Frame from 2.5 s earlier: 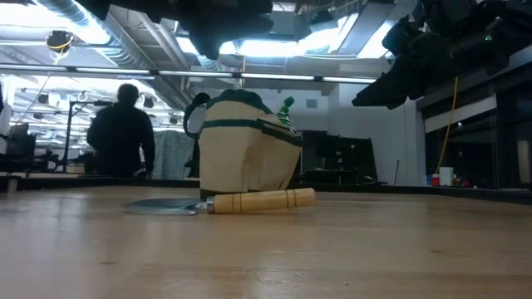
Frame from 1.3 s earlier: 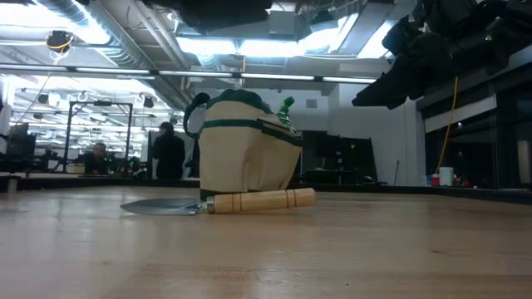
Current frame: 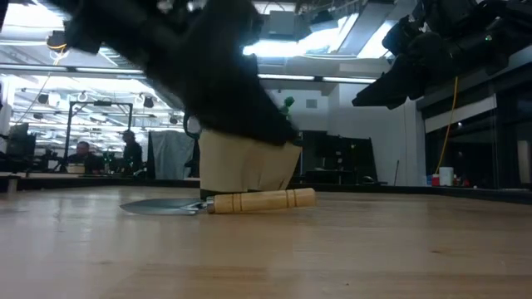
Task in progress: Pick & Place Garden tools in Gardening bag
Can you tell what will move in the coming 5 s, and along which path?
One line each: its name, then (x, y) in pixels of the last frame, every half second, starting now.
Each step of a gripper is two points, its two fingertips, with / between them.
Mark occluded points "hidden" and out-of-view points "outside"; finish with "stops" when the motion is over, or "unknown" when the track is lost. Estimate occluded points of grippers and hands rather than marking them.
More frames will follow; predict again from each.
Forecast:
wooden-handled garden trowel: (219, 202) (219, 202) (219, 202) (219, 201) (218, 200) (242, 144) (252, 89) (253, 39) hidden hidden hidden
robot's left gripper: (284, 137)/(295, 130) (265, 187)/(272, 191) (240, 205)/(242, 214) (239, 210)/(240, 213) (240, 204)/(241, 207) (254, 156)/(255, 156) (265, 89)/(266, 87) (261, 43)/(263, 40) outside outside outside

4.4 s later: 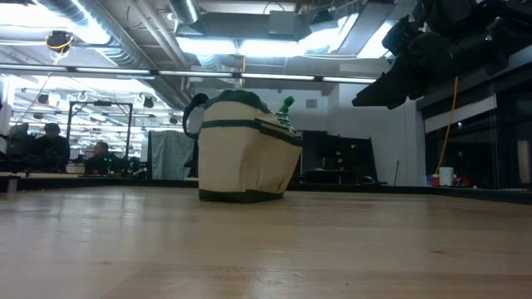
wooden-handled garden trowel: hidden hidden hidden hidden (265, 2) (274, 5) (279, 21) (269, 50) (263, 84) hidden hidden
robot's left gripper: outside outside outside outside outside outside (283, 15)/(288, 11) (274, 46)/(280, 44) (267, 75)/(273, 74) (273, 100)/(279, 99) (264, 99)/(272, 99)

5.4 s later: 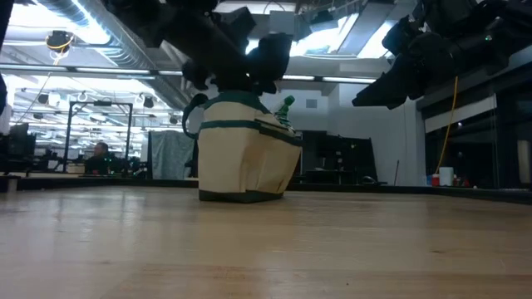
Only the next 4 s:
robot's left gripper: (262, 92)/(274, 91) (248, 61)/(261, 58) (237, 1)/outside (228, 23)/(235, 19) (221, 25)/(223, 18) (181, 8)/outside (177, 11)/outside stops

